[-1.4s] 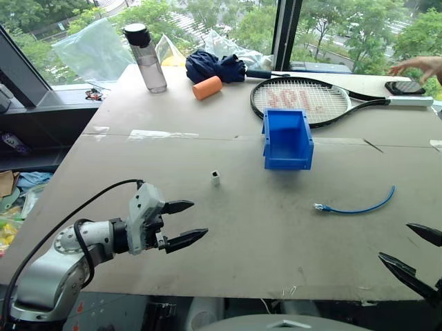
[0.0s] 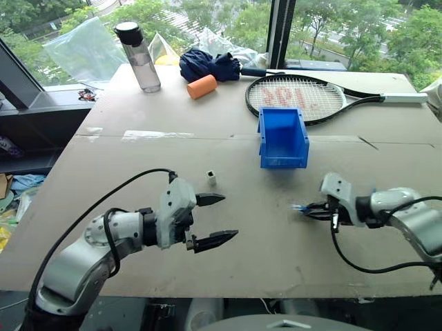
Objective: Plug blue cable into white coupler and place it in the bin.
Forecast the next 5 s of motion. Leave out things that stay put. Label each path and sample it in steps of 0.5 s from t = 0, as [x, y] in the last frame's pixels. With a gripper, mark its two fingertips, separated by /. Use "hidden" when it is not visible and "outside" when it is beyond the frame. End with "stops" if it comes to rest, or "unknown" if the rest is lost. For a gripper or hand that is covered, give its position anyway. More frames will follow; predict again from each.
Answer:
blue cable: [339, 209] [311, 213] [305, 210] [305, 185] [305, 171] [314, 166] [324, 165] [329, 162] [288, 153] [273, 151] [262, 152]
white coupler: [215, 178] hidden [215, 178] hidden hidden [215, 178] [215, 178] [215, 178] [250, 200] [257, 206] [257, 207]
left gripper: [225, 197]/[238, 232] [245, 197]/[253, 229] [264, 205]/[267, 220] [267, 194]/[268, 199] [270, 183]/[271, 186] [226, 171]/[236, 180] [202, 165]/[216, 180] [222, 175]/[227, 182] [256, 196]/[259, 207] [263, 204]/[264, 215] [262, 205]/[264, 216]
right gripper: [303, 207]/[303, 213] [287, 212]/[281, 237] [313, 230]/[297, 257] [293, 206]/[276, 218] [275, 176]/[268, 180] [280, 163]/[277, 164] [288, 162]/[286, 164] [290, 161]/[287, 163] [261, 183]/[257, 188] [251, 188]/[248, 194] [249, 190]/[244, 198]

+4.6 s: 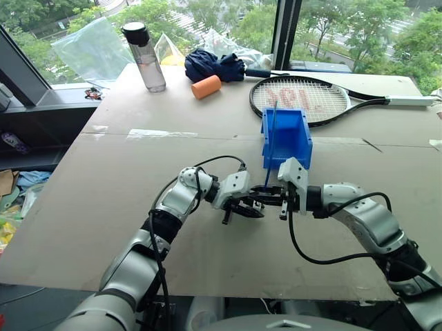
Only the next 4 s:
blue cable: [271, 151] [260, 152] [254, 152] [257, 153] [259, 154] [266, 147] [310, 112] [311, 107] [296, 128]
white coupler: [257, 206] [257, 208] [257, 208] [257, 209] [258, 209] [261, 202] [274, 162] [284, 143] [281, 154]
left gripper: [262, 205]/[264, 216] [262, 205]/[264, 217] [262, 205]/[264, 217] [263, 206]/[265, 217] [263, 206]/[265, 217] [259, 202]/[263, 214] [240, 183]/[250, 203] [227, 174]/[241, 194] [220, 177]/[235, 197]
right gripper: [250, 188]/[247, 194] [249, 191]/[244, 199] [249, 192]/[244, 201] [249, 193]/[244, 201] [249, 195]/[245, 202] [252, 187]/[249, 193] [275, 143]/[271, 148] [308, 129]/[298, 138] [338, 146]/[316, 163]

